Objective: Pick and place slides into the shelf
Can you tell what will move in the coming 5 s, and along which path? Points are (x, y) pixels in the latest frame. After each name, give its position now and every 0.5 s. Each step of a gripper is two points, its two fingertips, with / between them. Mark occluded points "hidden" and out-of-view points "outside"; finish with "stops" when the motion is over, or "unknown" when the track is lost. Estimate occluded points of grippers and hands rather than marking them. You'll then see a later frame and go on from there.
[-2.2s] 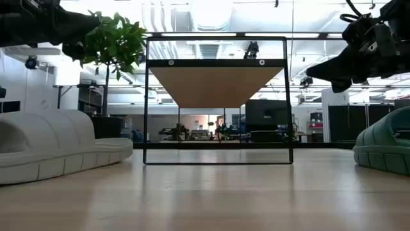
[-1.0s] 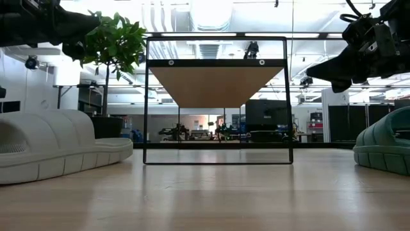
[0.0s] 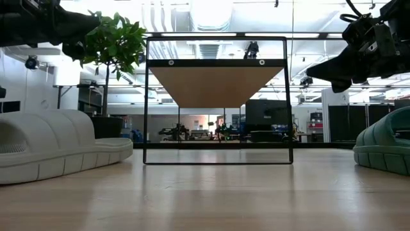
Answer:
robot's left gripper: (103, 28)/(103, 28) (103, 28)/(103, 28) (103, 28)/(103, 28) (106, 8)/(106, 8) outside outside outside outside outside outside (165, 9)/outside
robot's right gripper: (300, 72)/(300, 72) (300, 72)/(300, 72) (299, 69)/(299, 69) (305, 12)/(305, 12) outside outside outside outside outside outside outside

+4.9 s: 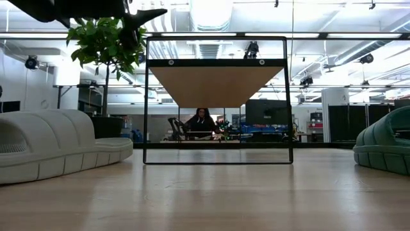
green slide sandal: (389, 142) (389, 142) (389, 142) (389, 142) (388, 141) (386, 123) (375, 51) hidden hidden hidden hidden
robot's left gripper: (165, 9)/outside (163, 2)/outside (163, 1)/outside (163, 2)/outside (163, 2)/outside (163, 3)/outside (163, 2)/outside outside outside outside outside
robot's right gripper: outside outside/(407, 50) outside/(399, 73) outside outside/(409, 121) (406, 107)/(406, 107) (366, 26)/(365, 26) outside outside outside outside

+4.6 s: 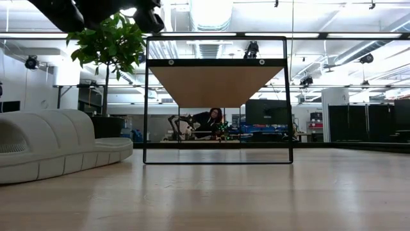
green slide sandal: hidden hidden hidden hidden hidden hidden hidden hidden (195, 1) (216, 5) (214, 18)
robot's left gripper: outside outside outside outside outside outside outside outside outside (167, 1)/outside (160, 20)/(160, 18)

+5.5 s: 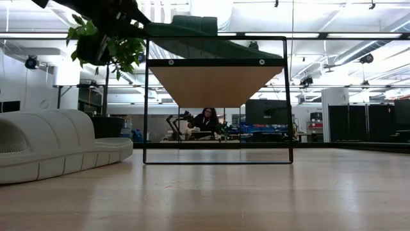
robot's left gripper: (156, 35)/(157, 33) (149, 41)/(150, 38) (144, 49)/(146, 47) (133, 51)/(142, 39) (109, 23)/outside outside outside outside outside outside outside

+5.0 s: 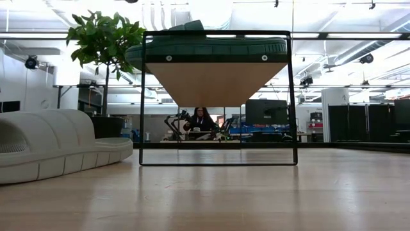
green slide sandal: hidden hidden hidden hidden (393, 66) (384, 45) hidden hidden hidden hidden hidden

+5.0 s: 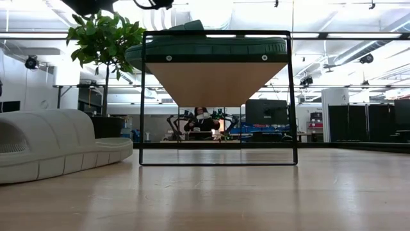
robot's left gripper: outside outside outside outside outside outside outside outside outside (173, 8)/(173, 6) (160, 36)/(161, 34)

